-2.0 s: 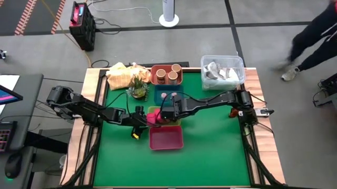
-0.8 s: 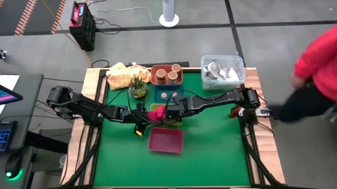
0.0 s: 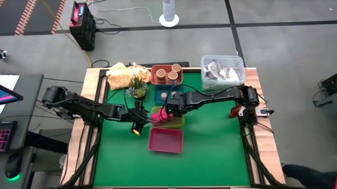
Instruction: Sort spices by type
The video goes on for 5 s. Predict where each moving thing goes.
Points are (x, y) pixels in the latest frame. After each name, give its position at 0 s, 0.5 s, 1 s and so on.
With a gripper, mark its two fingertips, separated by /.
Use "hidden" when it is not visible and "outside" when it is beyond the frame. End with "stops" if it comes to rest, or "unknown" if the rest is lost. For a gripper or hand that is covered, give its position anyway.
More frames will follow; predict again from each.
pink spice box: (156, 119) (159, 121) (162, 123) (162, 122) (162, 122) (162, 120) (163, 115) (163, 111) stops
pink spice box: (164, 114) (166, 116) (168, 116) (168, 116) (169, 116) (170, 115) (171, 112) stops
pink spice box: (172, 114) (174, 114) (176, 113) (176, 113) (176, 113) (177, 112) (179, 111) stops
robot's left gripper: (150, 113)/(149, 122) (149, 111)/(148, 120) (148, 111)/(147, 120) (147, 112)/(147, 121) (151, 117)/(149, 126) (161, 116)/(160, 126) (162, 109)/(162, 118) (160, 105)/(160, 114) stops
robot's right gripper: (176, 111)/(184, 108) (177, 110)/(185, 107) (181, 103)/(188, 100) (187, 107)/(194, 103) (192, 108)/(198, 104) (192, 109)/(199, 104) (191, 115)/(195, 108) (179, 120)/(181, 112) (177, 120)/(178, 112) stops

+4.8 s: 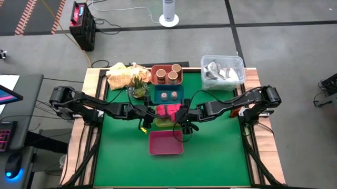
robot's left gripper: (159, 106)/(159, 115) (159, 107)/(159, 115) (160, 107)/(159, 115) (159, 107)/(159, 115) (159, 107)/(159, 115) (159, 108)/(158, 117) (159, 108)/(158, 117) (161, 110)/(160, 119) (161, 112)/(159, 120) (160, 113)/(158, 122) (156, 115)/(154, 124)
robot's right gripper: (177, 121)/(177, 112) (177, 123)/(178, 115) (177, 121)/(176, 113) (175, 124)/(175, 116) (176, 122)/(176, 115) (179, 121)/(178, 114) (177, 124)/(177, 113) (179, 119)/(180, 107) (179, 119)/(180, 109) (179, 116)/(182, 106) (186, 111)/(189, 100)

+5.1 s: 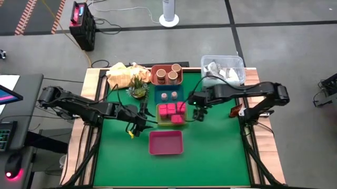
small red spice packet: (235, 111) (235, 111) (235, 111) hidden hidden hidden hidden hidden (174, 141) stops
robot's left gripper: (155, 117)/(153, 126) (154, 119)/(151, 128) (153, 118)/(151, 127) (153, 117)/(151, 126) (151, 119)/(149, 128) (146, 122)/(144, 131) (144, 124)/(142, 133) (144, 125)/(143, 134) (144, 123)/(142, 133) (140, 122)/(139, 131) (140, 120)/(139, 130)
robot's right gripper: (193, 111)/(196, 101) (220, 113)/(222, 103) (234, 117)/(236, 107) (238, 112)/(238, 111) (212, 116)/(212, 116) (191, 131)/(191, 131) (177, 136)/(177, 136) (175, 137)/(174, 134) (173, 133)/(174, 123) (178, 118)/(179, 109) (186, 110)/(189, 102)

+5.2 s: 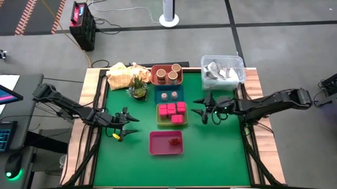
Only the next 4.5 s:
robot's left gripper: (140, 121)/(139, 131) (136, 119)/(135, 128) (133, 118)/(131, 128) (132, 123)/(129, 133) stops
robot's right gripper: (190, 110)/(192, 102) (200, 107)/(201, 99) (204, 107)/(204, 100) (206, 104)/(205, 97) (213, 106)/(211, 99) (212, 110)/(211, 103) (211, 112)/(211, 106) stops

